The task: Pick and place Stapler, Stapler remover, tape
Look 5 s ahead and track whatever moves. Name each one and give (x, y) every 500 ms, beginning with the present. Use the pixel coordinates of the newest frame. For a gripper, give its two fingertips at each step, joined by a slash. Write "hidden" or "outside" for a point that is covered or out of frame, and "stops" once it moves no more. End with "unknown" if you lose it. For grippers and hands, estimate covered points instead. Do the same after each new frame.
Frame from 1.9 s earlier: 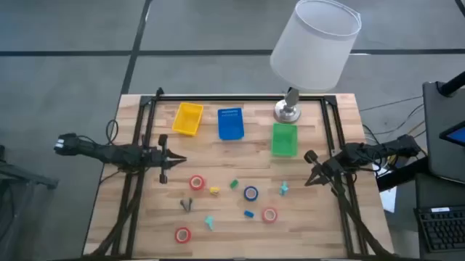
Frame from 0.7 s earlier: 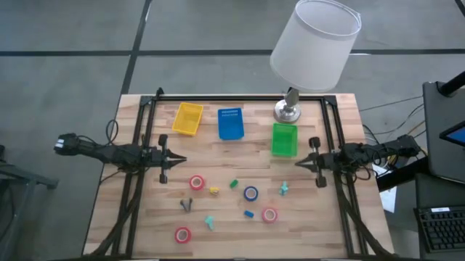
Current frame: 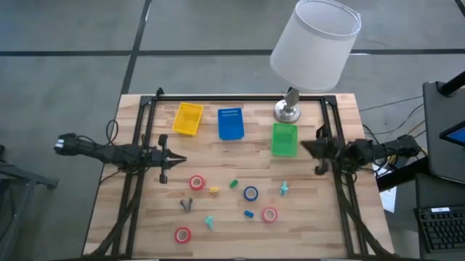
robot's right gripper: (301, 141)/(301, 141) (308, 123)/(308, 123) (285, 146)/(286, 145) (267, 182)/(268, 177) (266, 209)/(266, 200) (269, 213)/(269, 205) (268, 215)/(268, 207) (267, 214)/(267, 210) (268, 208)/(268, 207) (280, 161)/(281, 160) (286, 136)/(286, 135)

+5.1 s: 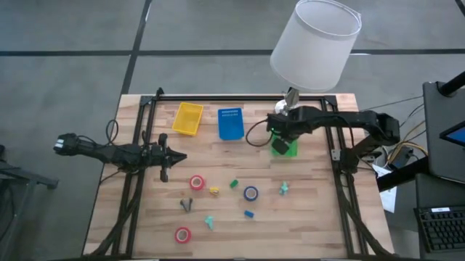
robot's right gripper: (287, 136)/(288, 135) (288, 140)/(289, 139) (287, 142)/(287, 141) (284, 143)/(288, 138) (269, 142)/(274, 135) (246, 151)/(248, 142) (246, 176)/(246, 168) (247, 190)/(246, 181) (245, 189)/(245, 180) (246, 188)/(248, 180) (252, 191)/(255, 184)

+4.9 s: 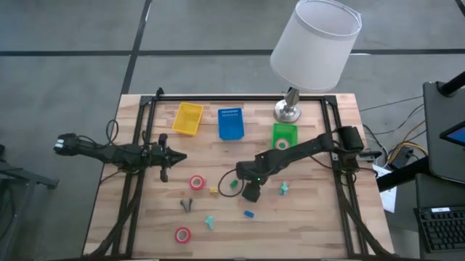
robot's left gripper: (187, 157)/(187, 158) (187, 157)/(187, 158) (187, 157)/(187, 158) (187, 157)/(187, 158) (187, 157)/(187, 158) (187, 157)/(187, 158) (187, 157)/(187, 158) (187, 157)/(187, 158) (185, 151)/(185, 152) (180, 140)/(180, 141) (188, 159)/(188, 160)
robot's right gripper: (250, 190)/(253, 184) (253, 191)/(255, 186) (264, 173)/(265, 171) (283, 141)/(284, 140) (285, 143)/(287, 142) (283, 142)/(285, 140) (288, 143)/(293, 139) (272, 137)/(278, 132) (256, 137)/(261, 132) (256, 138)/(260, 134) (256, 143)/(260, 139)

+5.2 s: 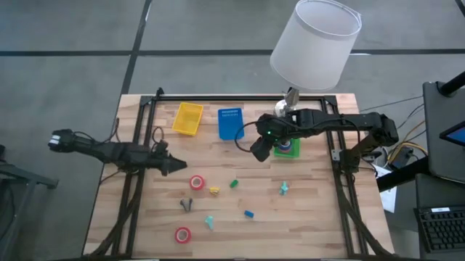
red tape roll: (197, 182) (197, 182) (197, 182) (200, 184) (215, 175) (219, 165) (222, 159) (223, 158) (225, 157) (226, 157) hidden
robot's left gripper: (185, 164)/(187, 167) (185, 168)/(189, 173) (192, 175)/(195, 180) (199, 179)/(200, 180) (215, 171)/(216, 172) (216, 158)/(218, 160) (220, 152)/(221, 153) (221, 150)/(222, 152) (223, 149)/(224, 151) (221, 145)/(225, 151) (212, 138)/(216, 146)
robot's right gripper: (257, 145)/(261, 141) (258, 146)/(262, 143) (257, 146)/(260, 144) (251, 149)/(254, 147) (239, 168)/(240, 164) (233, 165)/(239, 162) (227, 159)/(235, 158) (226, 155)/(233, 155) (227, 155)/(231, 155) (232, 158)/(235, 158) (274, 148)/(277, 145)

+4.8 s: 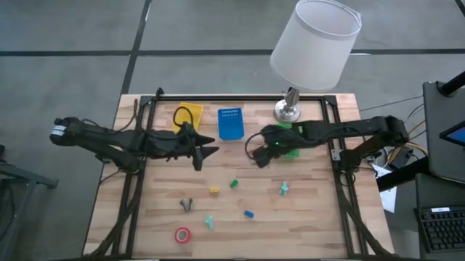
red tape roll: hidden hidden hidden hidden hidden hidden hidden (289, 130) (287, 134) (285, 139) (282, 142)
red tape roll: (182, 235) (182, 235) (182, 235) (182, 235) (182, 235) (182, 235) (182, 235) (182, 235) (186, 233) (197, 212) (199, 201)
green plastic basket: (287, 141) (287, 141) (287, 141) (288, 139) (288, 137) (288, 137) (288, 137) (288, 137) (287, 144) (287, 149) (288, 150)
table lamp with white shade: (314, 50) (314, 50) (314, 50) (314, 50) (314, 50) (314, 50) (314, 50) (313, 52) (307, 59) (305, 63) (305, 69)
robot's left gripper: (214, 139)/(218, 147) (212, 142)/(216, 149) (211, 151)/(214, 157) (206, 165)/(209, 171) (201, 178)/(204, 184) (183, 209)/(186, 216) (178, 224)/(180, 233) (180, 228)/(182, 234) (183, 229)/(183, 231) (199, 206)/(200, 208) (198, 194)/(199, 195)
robot's right gripper: (257, 157)/(260, 156) (288, 136)/(291, 132) (289, 133)/(290, 129) (289, 135)/(290, 130) (290, 131)/(293, 121) (288, 119)/(295, 111) (280, 116)/(286, 108) (276, 117)/(283, 110) (261, 128)/(266, 121) (259, 129)/(264, 121) (277, 145)/(282, 137)

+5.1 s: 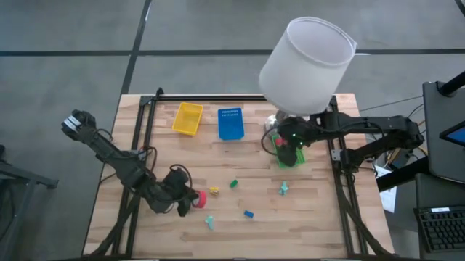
red tape roll: (198, 199) (206, 175) (212, 162) (212, 163) (213, 164) hidden hidden hidden hidden (295, 159) (294, 158)
robot's left gripper: (199, 193)/(199, 195) (204, 169)/(206, 170) (210, 156)/(211, 157) (209, 156)/(211, 158) (209, 157)/(211, 159) (208, 157)/(213, 163) (208, 157)/(213, 163) (208, 158)/(213, 163) (208, 159)/(213, 164) (208, 159)/(213, 164) (212, 162)/(216, 169)
robot's right gripper: (278, 150)/(282, 142) (251, 162)/(255, 157) (224, 161)/(230, 159) (211, 165)/(219, 161) (213, 167)/(216, 165) (240, 173)/(242, 169) (286, 161)/(286, 156) (297, 162)/(295, 158) (299, 163)/(298, 157) (290, 160)/(290, 150) (274, 156)/(276, 145)

